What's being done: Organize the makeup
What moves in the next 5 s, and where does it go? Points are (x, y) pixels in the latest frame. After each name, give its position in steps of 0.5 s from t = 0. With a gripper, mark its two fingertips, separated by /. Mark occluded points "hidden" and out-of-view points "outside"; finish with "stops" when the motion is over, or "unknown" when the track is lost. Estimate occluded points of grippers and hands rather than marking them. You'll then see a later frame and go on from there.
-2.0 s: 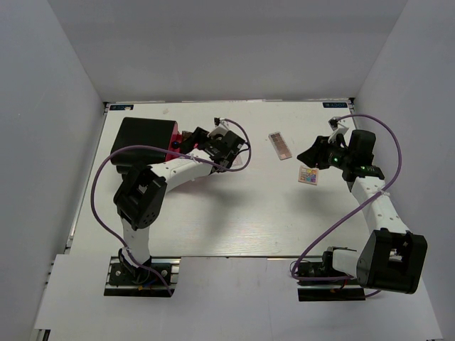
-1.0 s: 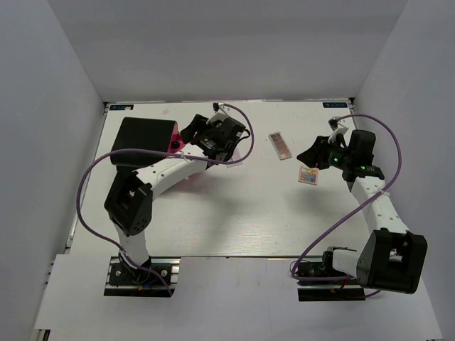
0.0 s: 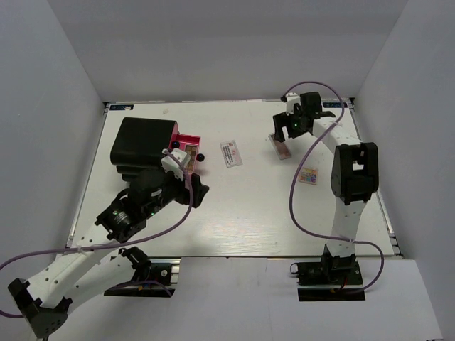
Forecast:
long nude eyeshadow palette: (280, 146) (280, 146) (279, 146) (256, 140) (211, 136) (192, 136) (188, 143) (188, 144) (188, 148) (186, 154) (186, 154)
robot's left gripper: (187, 175)/(208, 186) (182, 174)/(204, 184) (182, 174)/(204, 185) (176, 172)/(199, 181) (148, 170)/(173, 173) (143, 171)/(168, 171) stops
robot's right gripper: (276, 139)/(291, 132) (272, 147)/(288, 141) (275, 148)/(283, 144) (254, 144)/(263, 139) (196, 134)/(206, 131) (184, 135)/(196, 137) (181, 142)/(193, 144) (180, 143)/(192, 145) (182, 147)/(193, 149) (180, 147)/(194, 149) (177, 141)/(188, 141)

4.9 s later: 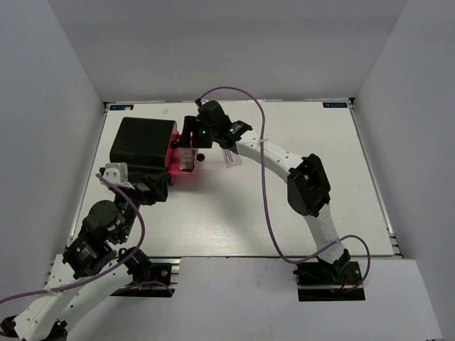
square multicolor eyeshadow palette: hidden (308, 175) (308, 175) (308, 175) (308, 175) (305, 175) (274, 155) (213, 140) (189, 139) (186, 145) (190, 150)
robot's left gripper: (141, 171)/(166, 171) (158, 171)/(169, 173) (175, 175)/(194, 183) (177, 176)/(196, 184) (177, 176)/(196, 184) (178, 176)/(197, 184) (174, 175)/(194, 183) (163, 172)/(183, 177) (158, 171)/(180, 175) stops
robot's right gripper: (179, 145)/(191, 145) (226, 139)/(226, 139) (289, 158)/(310, 156) (301, 168)/(322, 170) (300, 173)/(320, 177) (301, 173)/(316, 176) (271, 159)/(285, 159) (203, 134)/(216, 132) (179, 137)/(193, 135) (178, 144)/(193, 144) (182, 148)/(197, 149)

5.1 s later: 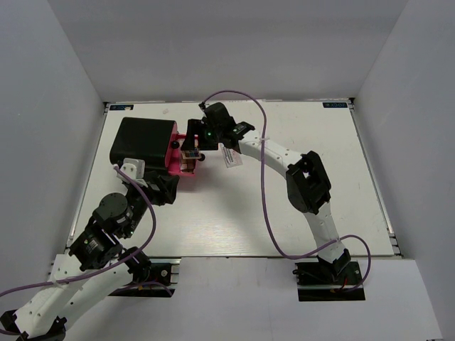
square multicolor eyeshadow palette: (191, 151) (191, 151) (191, 151) (191, 151) (191, 151) (191, 156) (181, 160) stops
robot's left gripper: (157, 171)/(178, 175) (157, 171)/(178, 175) (157, 171)/(178, 175) (156, 171)/(178, 175) (156, 171)/(177, 174) (155, 171)/(176, 174) (155, 171)/(176, 174) (157, 171)/(173, 173) (151, 171)/(151, 171) (145, 170)/(145, 170) (149, 172)/(149, 172)
robot's right gripper: (182, 149)/(197, 149) (182, 149)/(197, 149) (182, 149)/(197, 149) (182, 149)/(197, 149) (182, 149)/(197, 149) (179, 151)/(197, 150) (177, 151)/(195, 150) (183, 142)/(200, 135) (213, 144)/(213, 144) (203, 149)/(203, 149) (194, 148)/(194, 148)

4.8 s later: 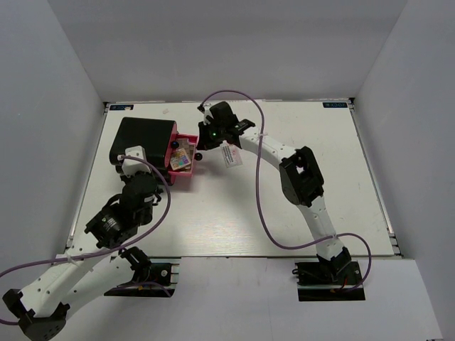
pink drawer with black knob: (182, 155) (177, 154) (172, 154) (169, 153) stops
robot's left gripper: (150, 171)/(150, 171) (148, 172)/(149, 172) (149, 172)/(150, 171) (149, 172)/(151, 171) (149, 172)/(151, 171) (148, 172)/(151, 171) (142, 173)/(159, 170) stops
robot's right gripper: (197, 149)/(197, 149) (189, 148)/(189, 148) (181, 147)/(181, 147) (177, 149)/(177, 149) (172, 149)/(173, 149) (181, 148)/(182, 148) (182, 161)/(189, 156) (178, 168)/(185, 164) (175, 167)/(181, 165) (175, 167)/(178, 166) (188, 168)/(191, 167)

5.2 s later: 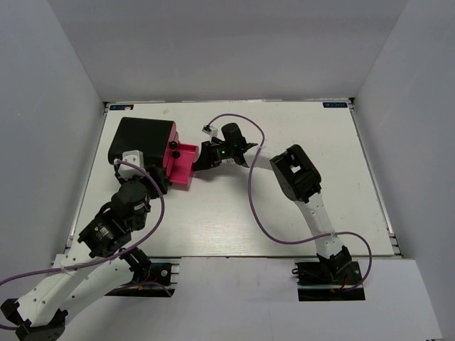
white false eyelash pack: (231, 153) (231, 153) (231, 153) (231, 153) hidden hidden (230, 153) (227, 151) (226, 150) hidden (196, 158)
robot's left gripper: (144, 173)/(162, 170) (144, 173)/(163, 171) (148, 172)/(166, 170) (211, 180)/(226, 186) (228, 170)/(246, 170) (228, 159)/(248, 158) (221, 160)/(241, 158) (216, 153)/(235, 150) (215, 153)/(231, 152) (194, 143)/(212, 146) (187, 155)/(204, 159)
robot's right gripper: (193, 169)/(196, 168) (197, 168)/(203, 164) (222, 146)/(232, 139) (247, 150)/(261, 145) (287, 135)/(302, 135) (287, 137)/(301, 138) (289, 137)/(303, 138) (290, 136)/(304, 138) (290, 141)/(296, 141) (285, 143)/(290, 143) (285, 143)/(290, 144)

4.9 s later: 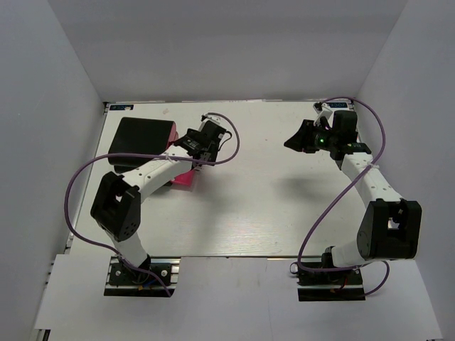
white false eyelash pack: (197, 157) (193, 162) (189, 167) (188, 169) (188, 168) (186, 166) (181, 166) stops
robot's left gripper: (188, 153)/(205, 157) (185, 156)/(202, 160) (181, 170)/(198, 171) (178, 168)/(195, 169) (178, 169)/(195, 170) (176, 165)/(195, 166) (183, 163)/(190, 163) (185, 150)/(185, 150) (108, 171)/(132, 160) (108, 177)/(133, 165) (115, 174)/(140, 164)
robot's right gripper: (285, 143)/(290, 144) (285, 143)/(290, 144) (284, 144)/(289, 145) (284, 144)/(289, 145) (283, 144)/(289, 145) (283, 144)/(289, 145) (283, 144)/(288, 145) (261, 156)/(261, 156) (222, 155)/(222, 155) (203, 153)/(203, 153) (195, 157)/(195, 157)

